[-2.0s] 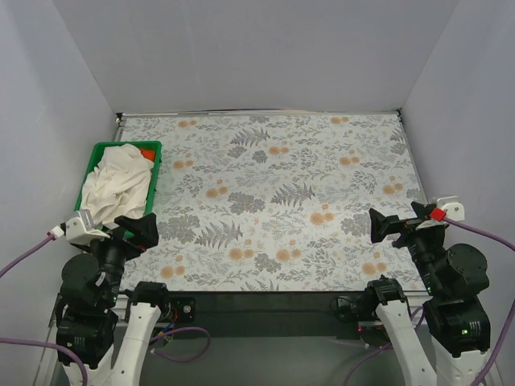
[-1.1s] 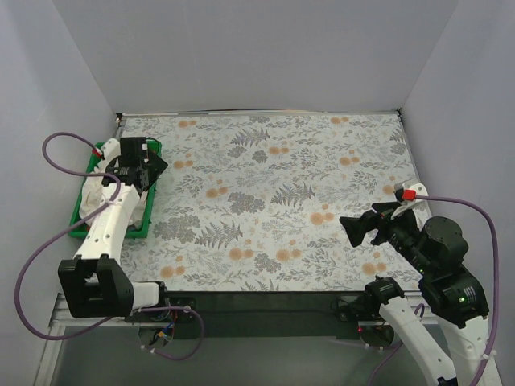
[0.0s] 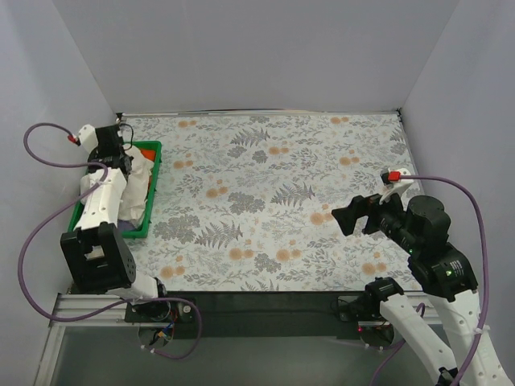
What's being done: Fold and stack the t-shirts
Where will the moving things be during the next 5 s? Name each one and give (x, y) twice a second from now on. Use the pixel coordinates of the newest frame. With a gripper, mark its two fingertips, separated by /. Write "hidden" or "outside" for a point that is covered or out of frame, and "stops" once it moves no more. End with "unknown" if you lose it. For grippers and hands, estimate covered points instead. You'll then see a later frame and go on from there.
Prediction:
cream t-shirt: (117, 183) (197, 143) (306, 183) (299, 199) (299, 199) (298, 200) (296, 200) (295, 200) (293, 201) (291, 202) (318, 195)
robot's left gripper: (117, 167)/(120, 164) (216, 90)/(220, 89) (267, 147)/(285, 146) (239, 208)/(260, 204) (251, 221)/(268, 223) (258, 220)/(274, 226) (262, 222)/(264, 222) (237, 216)/(240, 217) (232, 222)/(235, 223) (227, 226)/(230, 226) (215, 233)/(218, 233)
robot's right gripper: (332, 209)/(361, 200) (325, 193)/(354, 185) (329, 193)/(359, 184) (320, 203)/(348, 200) (320, 203)/(346, 201) (323, 205)/(349, 203) (328, 205)/(353, 205) (340, 205)/(363, 216) (342, 202)/(358, 215) (351, 204)/(352, 205) (365, 135)/(377, 140)

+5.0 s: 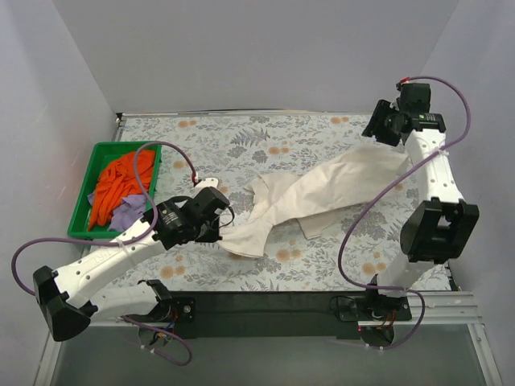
cream t-shirt: (318, 195) (304, 205) (304, 205) (304, 205) (297, 203) (295, 158) (285, 118) (271, 146) (285, 205) (286, 213) (284, 203)
robot's left gripper: (214, 233)/(218, 234) (217, 231)/(220, 231) (219, 229)/(222, 230) (218, 232)/(221, 232) (220, 225)/(224, 225) (190, 108)/(193, 107) (132, 38)/(137, 37) (60, 39)/(66, 38) (190, 92)/(194, 92) (212, 129)/(214, 129) (215, 103)/(218, 103)
robot's right gripper: (363, 134)/(377, 140) (371, 197)/(387, 205) (363, 216)/(379, 224) (362, 220)/(375, 227) (360, 218)/(362, 218) (391, 101)/(392, 101) (433, 69)/(434, 70) (448, 66)/(450, 66) (398, 110)/(400, 110) (371, 148)/(372, 148) (376, 143)/(377, 143)

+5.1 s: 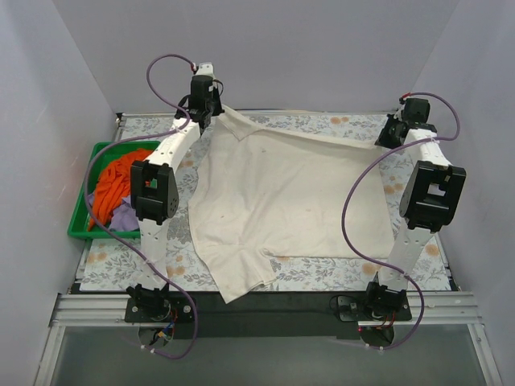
robot's left gripper: (215, 105)/(218, 105) (217, 129)/(219, 128) (207, 120)/(209, 119) (205, 133)/(223, 124) (196, 172)/(210, 166) (196, 219)/(203, 216) (187, 226)/(200, 219) (193, 200)/(211, 189) (190, 193)/(209, 184) (170, 190)/(190, 179) (169, 191)/(190, 180)
robot's right gripper: (377, 143)/(378, 143) (380, 144)/(381, 144) (382, 140)/(383, 140) (371, 137)/(387, 145) (365, 200)/(378, 208) (367, 231)/(379, 240) (374, 232)/(388, 245) (339, 202)/(356, 207) (265, 232)/(279, 223) (228, 261)/(237, 244) (229, 284)/(234, 263)

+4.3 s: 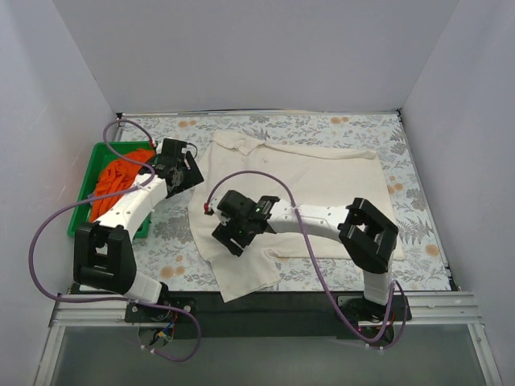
robot's left gripper: (177, 191)/(197, 181) (170, 191)/(190, 180) (173, 191)/(193, 180) (180, 192)/(200, 182) (185, 188)/(203, 177) (197, 146)/(209, 139) (201, 147)/(212, 142) (206, 147)/(212, 144) (211, 146)/(213, 146) (211, 141)/(213, 140) (213, 137)/(215, 136)
robot's right gripper: (233, 251)/(244, 236) (227, 272)/(233, 253) (236, 258)/(244, 238) (287, 258)/(300, 247) (296, 244)/(312, 236) (337, 173)/(349, 176) (348, 163)/(358, 168) (348, 164)/(358, 168) (352, 163)/(362, 168) (366, 153)/(377, 158) (367, 151)/(378, 157)

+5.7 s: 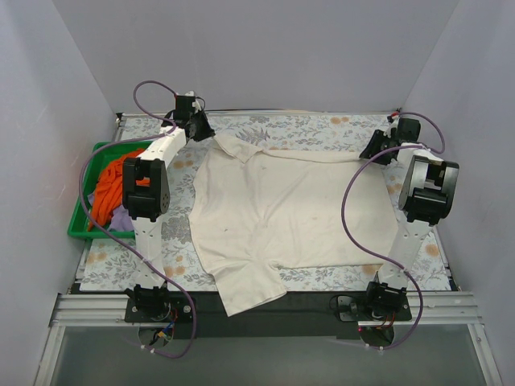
robot's left gripper: (213, 135)/(215, 134) (213, 122)/(215, 121) (213, 116)/(215, 115) (214, 121)/(216, 119) stops
robot's right gripper: (360, 156)/(368, 159) (369, 140)/(371, 141) (369, 140)/(374, 145) (368, 144)/(375, 151) (366, 147)/(375, 155) (366, 142)/(372, 149) (364, 140)/(369, 145) (365, 134)/(369, 139) (367, 136)/(371, 141) (365, 141)/(368, 145) (369, 142)/(369, 142)

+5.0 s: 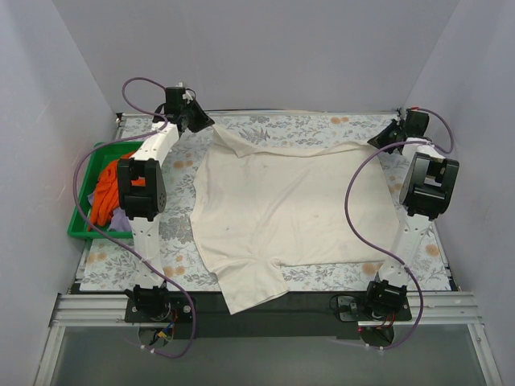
cream t-shirt: (289, 211) (289, 208) (289, 208) (290, 209) (291, 210) (291, 212) (291, 217) (291, 220) stops
robot's left gripper: (212, 123)/(214, 122) (206, 119)/(208, 117) (205, 128)/(206, 126) (207, 136)/(209, 134) (207, 135)/(209, 134) (206, 141)/(207, 139) (203, 152)/(205, 150) (206, 169)/(208, 167) (214, 185)/(215, 183) (216, 184)/(217, 181) (220, 198)/(221, 195)
robot's right gripper: (369, 141)/(370, 142) (377, 137)/(378, 138) (378, 143)/(378, 143) (387, 135)/(388, 135) (387, 142)/(388, 143) (385, 150)/(386, 151) (386, 157)/(387, 158) (387, 167)/(388, 167) stops

